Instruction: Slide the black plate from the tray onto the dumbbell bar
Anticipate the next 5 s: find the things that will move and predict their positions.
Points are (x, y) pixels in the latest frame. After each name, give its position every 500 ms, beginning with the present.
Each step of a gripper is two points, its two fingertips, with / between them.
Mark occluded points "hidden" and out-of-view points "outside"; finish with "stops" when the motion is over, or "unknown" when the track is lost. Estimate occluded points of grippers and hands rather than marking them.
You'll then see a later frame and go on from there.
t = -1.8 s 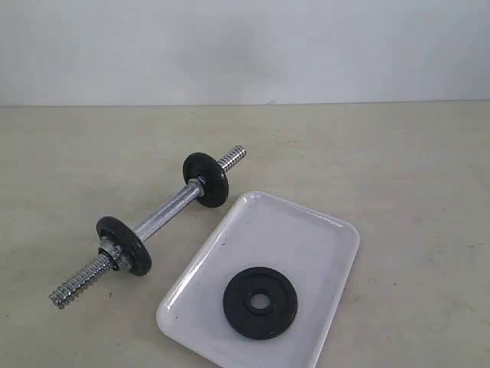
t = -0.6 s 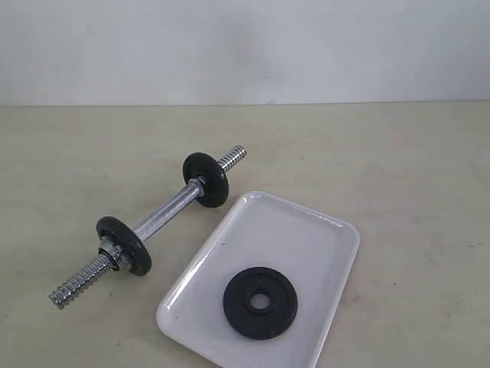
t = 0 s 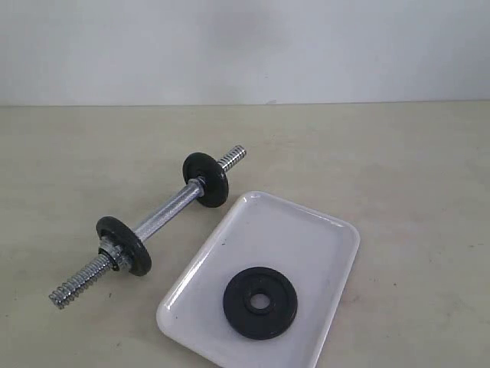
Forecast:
robot's left gripper: outside outside outside outside outside (103, 138)/(105, 140) (141, 171)/(143, 172) (157, 188)/(183, 205) (164, 204)/(189, 219) (170, 209)/(196, 225) (176, 210)/(194, 220)
robot's right gripper: outside outside outside outside outside (389, 214)/(389, 214) (333, 241)/(333, 241) (327, 224)/(327, 224) stops

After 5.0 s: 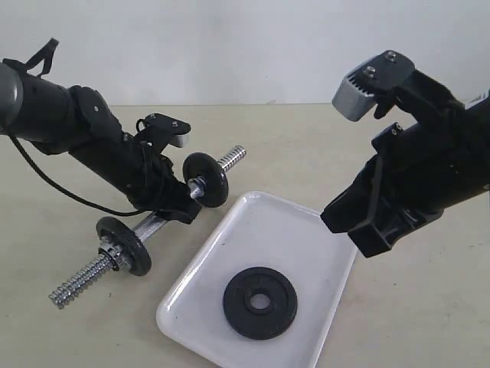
chrome dumbbell bar with black weights: (162, 215) (158, 213) (156, 215) (153, 210) (150, 208) (147, 204) (145, 196) stops
robot's left gripper: (176, 210)/(194, 220) (181, 218)/(193, 225) (181, 217)/(192, 223) (175, 185)/(187, 192) (175, 193)/(186, 200) (171, 180)/(182, 188) (170, 179)/(181, 187) (170, 179)/(181, 187) (170, 179)/(181, 187) (170, 180)/(181, 188) (166, 178)/(177, 187)
robot's right gripper: (326, 223)/(326, 223) (326, 223)/(326, 223) (327, 211)/(327, 211) (337, 208)/(337, 208) (338, 200)/(338, 200) (315, 266)/(315, 266) (280, 291)/(290, 277) (244, 308)/(266, 282) (261, 328)/(295, 291) (234, 318)/(268, 281) (229, 311)/(265, 273)

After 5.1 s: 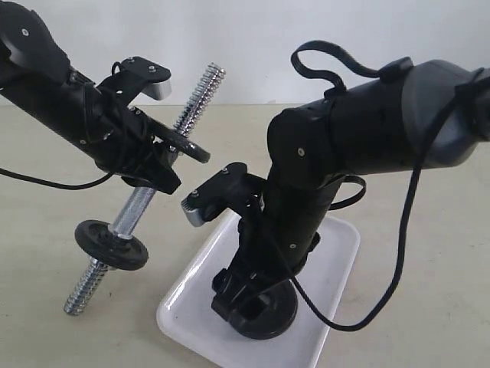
black weight plate: (260, 303) (260, 303) (260, 303) (260, 303) (260, 303) (260, 303) (261, 302) (262, 301) (262, 301) (265, 290) (284, 278)
white rectangular tray: (262, 282) (262, 282) (262, 282) (262, 282) (262, 282) (262, 282) (262, 282) (262, 282) (262, 282) (265, 278) (278, 269)
robot's right gripper: (231, 320)/(273, 271) (230, 322)/(278, 267) (234, 332)/(281, 278) (235, 332)/(282, 279) (233, 330)/(284, 281) (231, 323)/(281, 274) (234, 334)/(283, 284) (232, 330)/(278, 284) (232, 331)/(278, 285) (235, 322)/(278, 274) (260, 303)/(302, 261)

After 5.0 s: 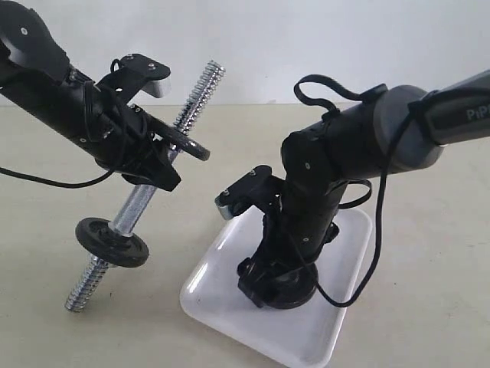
chrome dumbbell bar with black weights: (143, 193) (143, 193) (139, 196) (134, 200) (130, 207) (125, 217) (121, 226) (125, 232) (134, 236) (140, 238) (140, 238)
black weight plate: (284, 278) (279, 244) (306, 202) (307, 164) (301, 146) (291, 141) (281, 137) (282, 127) (291, 114) (297, 107) (290, 123)
robot's left gripper: (166, 174)/(176, 183) (166, 174)/(176, 183) (162, 177)/(172, 187) (158, 181)/(168, 191) (154, 188)/(164, 198) (147, 212)/(156, 222) (148, 212)/(157, 223) (148, 212)/(157, 223) (167, 220)/(175, 232) stops
robot's right gripper: (260, 303)/(302, 261) (253, 265)/(292, 221) (279, 214)/(321, 189) (275, 191)/(313, 171) (283, 149)/(321, 140) (271, 137)/(306, 128) (255, 136)/(288, 130) (266, 108)/(293, 114) (277, 101)/(302, 111) (276, 101)/(302, 112) (268, 117)/(295, 132)

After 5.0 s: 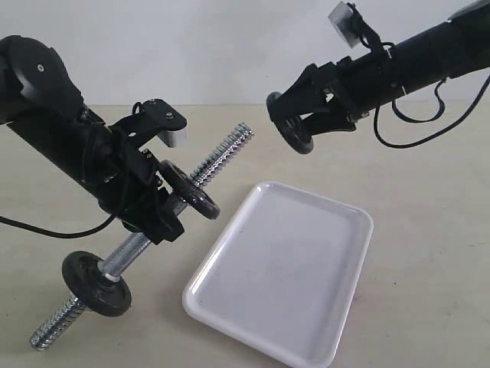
chrome dumbbell bar with black weights: (140, 238) (140, 238) (133, 237) (134, 227) (135, 217) (136, 215) (136, 214) (139, 209) (142, 205) stops
black weight plate: (290, 123) (286, 129) (282, 123) (277, 125) (271, 127) (261, 131) (253, 134) (246, 134) (234, 137) (227, 141) (227, 141)
robot's left gripper: (170, 222)/(178, 234) (170, 222)/(178, 234) (164, 220)/(170, 234) (161, 217)/(166, 231) (164, 201)/(170, 215) (164, 200)/(170, 215) (164, 197)/(170, 212) (167, 194)/(173, 208) (168, 190)/(175, 204) stops
robot's right gripper: (268, 117)/(295, 132) (264, 119)/(292, 138) (261, 112)/(290, 135) (248, 113)/(277, 138) (247, 111)/(278, 140) (229, 117)/(262, 147) (228, 116)/(260, 146) (225, 114)/(258, 146) (209, 118)/(243, 149) (201, 121)/(237, 151) (201, 122)/(237, 152)

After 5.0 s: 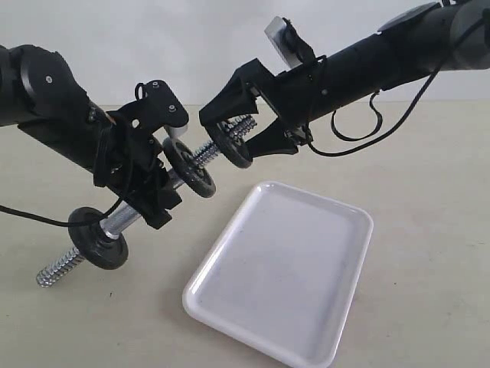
chrome dumbbell bar with black weights: (143, 204) (143, 204) (143, 204) (141, 204) (134, 204) (132, 204) (135, 206) (145, 205) (154, 209) (153, 215) (155, 214)
black weight plate: (227, 141) (227, 141) (221, 145) (197, 159) (188, 157) (183, 153) (181, 150) (189, 151) (200, 161) (201, 173) (201, 174)
robot's left gripper: (168, 188)/(175, 202) (168, 188)/(175, 202) (168, 188)/(175, 202) (168, 189)/(175, 202) (164, 187)/(172, 200) (157, 184)/(167, 195) (157, 185)/(168, 194) (172, 190)/(184, 197) (177, 191)/(189, 197) (174, 202)/(186, 207) (175, 205)/(188, 210)
robot's right gripper: (201, 122)/(237, 152) (200, 121)/(237, 152) (199, 121)/(237, 152) (193, 114)/(234, 153) (200, 111)/(238, 149) (250, 141)/(250, 141) (306, 177)/(306, 177) (287, 192)/(287, 192) (288, 181)/(288, 181) (282, 176)/(282, 176) (257, 196)/(257, 196)

